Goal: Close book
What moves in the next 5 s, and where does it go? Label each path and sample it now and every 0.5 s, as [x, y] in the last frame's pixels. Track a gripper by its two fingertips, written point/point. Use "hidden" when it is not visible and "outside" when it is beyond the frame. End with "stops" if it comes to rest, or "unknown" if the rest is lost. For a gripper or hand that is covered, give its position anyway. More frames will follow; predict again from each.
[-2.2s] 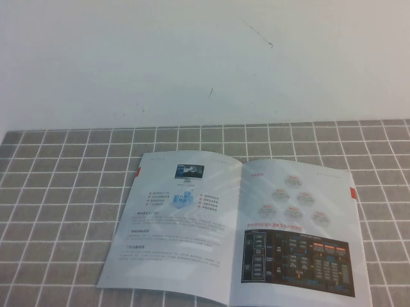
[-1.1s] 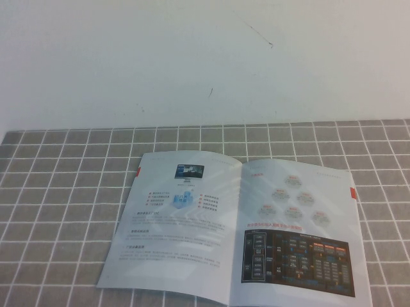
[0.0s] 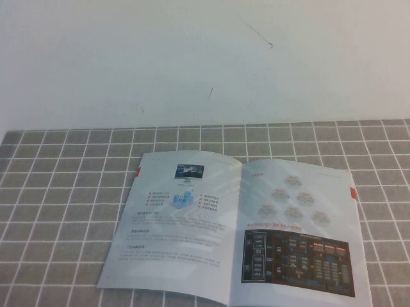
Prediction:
left gripper: outside outside outside outside outside outside [133, 209]/[133, 202] [129, 214]/[130, 208] [126, 220]/[127, 213] [131, 218]/[131, 211] [168, 205]/[167, 199]
right gripper: outside outside outside outside outside outside [394, 204]/[391, 195] [367, 229]/[364, 221] [341, 255]/[337, 246] [336, 260]/[332, 251] [335, 259]/[331, 251]

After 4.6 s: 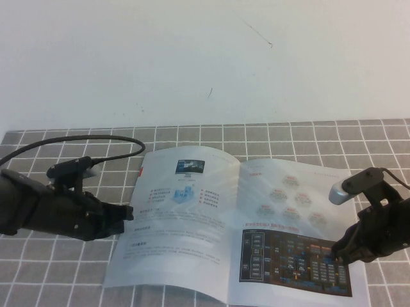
white booklet: [237, 226] [234, 227] [233, 227] [234, 227] [246, 225] [245, 225] [240, 225] [234, 225] [233, 225] [235, 226] [260, 228]
left gripper: [133, 217]/[132, 210] [177, 202]/[176, 196] [134, 204]/[134, 198] [128, 211]/[128, 205] [166, 215]/[165, 209] [164, 212]/[163, 205] [150, 207]/[151, 200] [136, 203]/[138, 195] [137, 213]/[139, 205] [141, 216]/[142, 208] [177, 231]/[178, 223]

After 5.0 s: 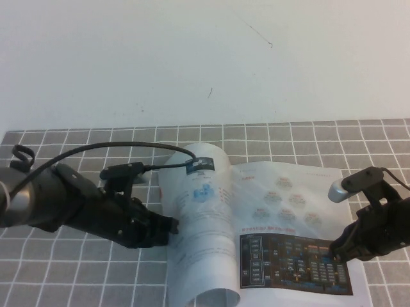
white booklet: [260, 228] [286, 216] [288, 222] [289, 228] [291, 233] stops
left gripper: [177, 231]/[178, 223] [247, 229]/[247, 222] [185, 209]/[186, 202] [123, 190]/[125, 182] [61, 170]/[64, 162] [35, 223]/[36, 215] [26, 237]/[26, 230] [26, 237]/[26, 230] outside outside outside

